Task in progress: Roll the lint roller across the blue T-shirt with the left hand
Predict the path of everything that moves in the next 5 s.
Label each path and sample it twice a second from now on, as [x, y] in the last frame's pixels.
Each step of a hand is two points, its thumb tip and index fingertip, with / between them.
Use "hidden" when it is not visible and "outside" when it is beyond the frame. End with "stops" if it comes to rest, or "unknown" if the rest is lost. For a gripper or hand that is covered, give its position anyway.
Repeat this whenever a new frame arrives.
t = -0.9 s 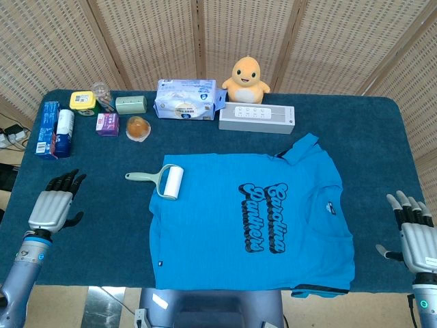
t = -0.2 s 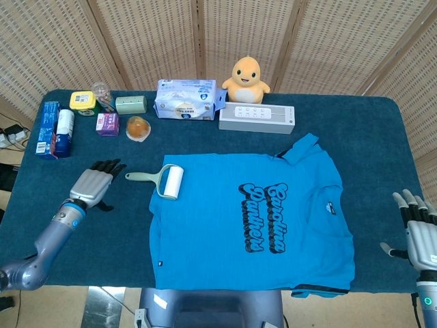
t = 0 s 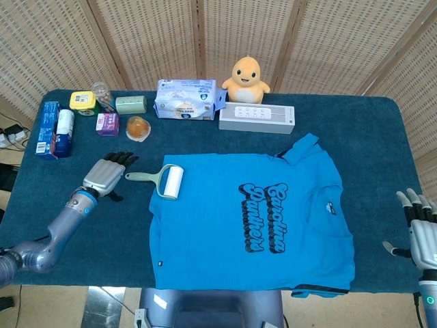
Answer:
green lint roller: [160, 180] [160, 180] [159, 184] [158, 184] [158, 184] [160, 183] [161, 179] [161, 179] [164, 182] [173, 184] [181, 184]
left robot hand: [122, 199]/[138, 157] [143, 202]/[161, 166] [146, 199]/[158, 170] [149, 189]/[156, 174] [150, 189]/[157, 174] [150, 188]/[158, 174] [152, 184]/[159, 169] [153, 184]/[160, 170] [157, 187]/[164, 174] [165, 190]/[174, 176] [174, 190]/[183, 177]
right robot hand: [384, 243]/[398, 193] [387, 241]/[403, 191] [387, 241]/[403, 191] [387, 241]/[404, 191] [388, 241]/[404, 191] [388, 240]/[404, 190] [388, 240]/[405, 190] [387, 240]/[404, 190] [389, 240]/[406, 190] stops

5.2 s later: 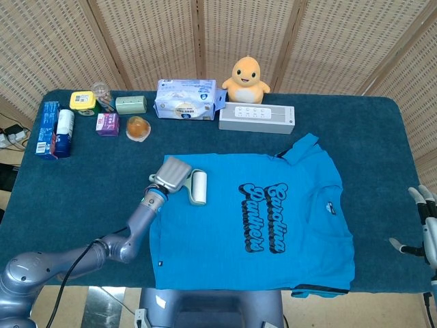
green lint roller: [184, 184] [195, 184] [204, 185] [214, 185] [225, 186] [224, 188] [209, 185] [188, 183] [161, 182] [160, 182] [154, 187]
left robot hand: [178, 190]/[186, 177] [188, 189]/[197, 176] [197, 191]/[206, 178] [208, 191]/[217, 178] [219, 192]/[229, 179] [218, 194]/[228, 181] [203, 192]/[212, 179] [182, 190]/[191, 177] [154, 188]/[163, 174] [152, 187]/[160, 172] [142, 197]/[163, 154]

